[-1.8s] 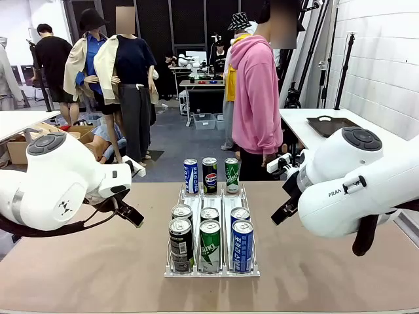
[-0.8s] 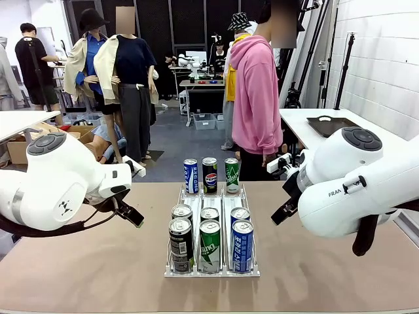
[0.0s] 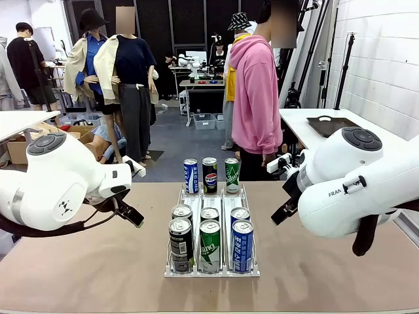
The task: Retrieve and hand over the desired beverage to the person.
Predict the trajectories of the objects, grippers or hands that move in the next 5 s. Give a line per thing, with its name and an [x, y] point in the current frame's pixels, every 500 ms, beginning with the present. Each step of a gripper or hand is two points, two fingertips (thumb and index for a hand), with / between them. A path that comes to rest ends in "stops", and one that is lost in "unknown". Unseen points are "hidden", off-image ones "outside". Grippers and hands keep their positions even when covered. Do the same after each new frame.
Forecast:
dark brown serving tray: [337, 127] [337, 127] [337, 127] [337, 127] [337, 127] [337, 126] [333, 113] [306, 108] [264, 113] [238, 126] [221, 140]
hand on the left: [275, 163]/[270, 167] [275, 163]/[271, 167] [276, 162]/[271, 167] [297, 148]/[295, 154] [340, 128]/[341, 135] [351, 128]/[352, 135] [343, 110]/[346, 119] [302, 100]/[303, 113] [243, 102]/[240, 119] [209, 114]/[202, 129] [188, 128]/[180, 142]
hand on the right: outside outside outside outside outside outside [323, 87]/[320, 94] [310, 90]/[309, 99] [288, 94]/[290, 107] [268, 108]/[274, 123] [253, 125]/[260, 139]
robot's left gripper: [138, 223]/[118, 209] [138, 223]/[118, 209] [138, 220]/[118, 207] [116, 184]/[97, 177] [57, 154]/[48, 161] [4, 134]/[8, 152] [6, 140]/[11, 158] stops
robot's right gripper: [295, 207]/[275, 221] [295, 207]/[275, 221] [296, 205]/[276, 219] [312, 174]/[293, 184] [352, 145]/[339, 136] [405, 152]/[411, 133] [414, 159]/outside stops

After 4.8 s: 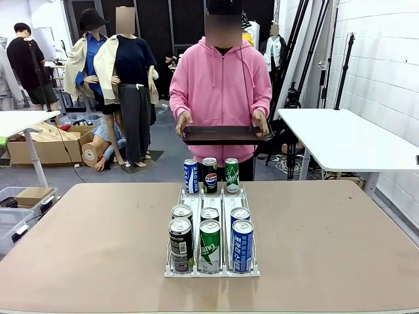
dark brown serving tray: [225, 135] [215, 147] [212, 149] [212, 151] [213, 154] [215, 159] [214, 157] [212, 156] [215, 156] stops
hand on the left: [191, 122]/[183, 136] [183, 138]/[175, 150] [180, 139]/[172, 152] [179, 140]/[170, 154] [186, 144]/[174, 155] [205, 151]/[190, 158] [188, 145]/[176, 156] [184, 141]/[174, 156] [202, 146]/[188, 157] [215, 160]/[199, 167] [219, 170]/[201, 175]
hand on the right: [256, 118]/[264, 134] [249, 135]/[255, 147] [246, 136]/[252, 149] [248, 140]/[253, 152] [251, 147]/[254, 156] [252, 152]/[256, 160] [251, 151]/[256, 160] [250, 151]/[254, 160] [253, 151]/[257, 160] stops

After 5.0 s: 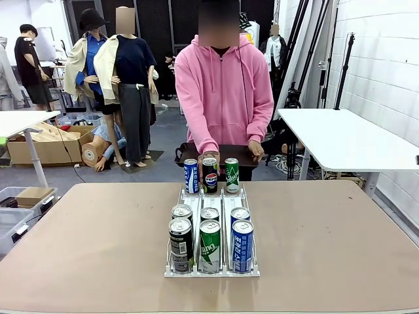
black Pepsi can: [210, 175] [209, 172] [210, 152] [207, 132] [208, 124] [208, 124] [208, 127] [208, 139] [211, 163] [212, 174] [212, 175]
hand on the left: [219, 170]/[201, 175] [218, 167]/[201, 172] [219, 148]/[202, 160] [216, 129]/[199, 139] [217, 122]/[200, 130] [217, 122]/[200, 130] [217, 124]/[200, 133] [217, 134]/[200, 146] [220, 158]/[203, 169] [221, 169]/[204, 179] [221, 170]/[203, 179]

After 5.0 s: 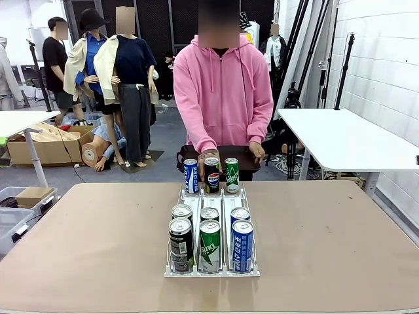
hand on the left: [221, 170]/[203, 179] [183, 150]/[175, 161] [179, 145]/[173, 157] [179, 145]/[172, 157] [180, 145]/[173, 155] stops
hand on the right: [257, 153]/[261, 162] [257, 151]/[261, 160] [254, 148]/[257, 158] stops
robot's left gripper: [7, 141]/[12, 159] [7, 141]/[12, 159] [7, 141]/[12, 159] [9, 140]/[15, 159] [28, 127]/[32, 151] [81, 136]/[70, 156] [113, 150]/[97, 168] [135, 174]/[114, 186] [155, 190]/[131, 197] [174, 199]/[149, 203] [183, 210]/[156, 210]

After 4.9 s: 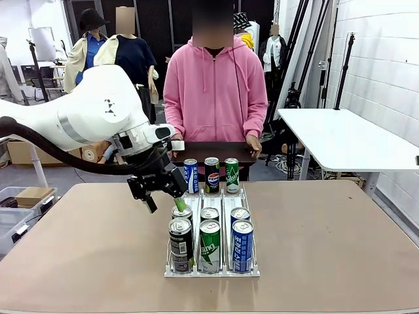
robot's left gripper: [181, 210]/[154, 210] [185, 211]/[159, 210] [185, 211]/[158, 210] [195, 216]/[167, 211] [193, 218]/[163, 212] [191, 226]/[162, 216] [192, 226]/[164, 216] [191, 229]/[163, 219] [191, 232]/[164, 222] [191, 237]/[164, 227] [189, 238]/[167, 229]

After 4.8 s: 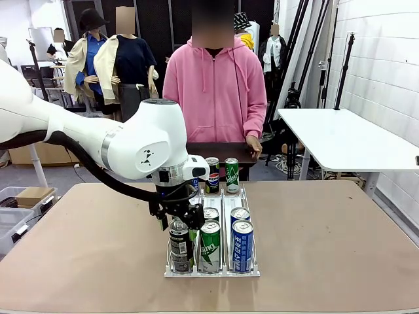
black Pepsi can: [181, 245] [180, 245] [179, 245] [179, 245] [178, 233] [168, 201] [145, 171] [108, 169] [71, 167] stops
black Pepsi can: [183, 230] [183, 230] [183, 230] [183, 230] [183, 231] [183, 236] [181, 245] stops
robot's left gripper: [191, 238]/[165, 227] [188, 239]/[170, 231] [188, 238]/[170, 232] [188, 238]/[170, 232] [189, 231]/[170, 225] [183, 196]/[163, 189] [158, 161]/[138, 155] [112, 143]/[91, 138] [84, 159]/[62, 154] [84, 162]/[62, 158] [84, 162]/[62, 158]

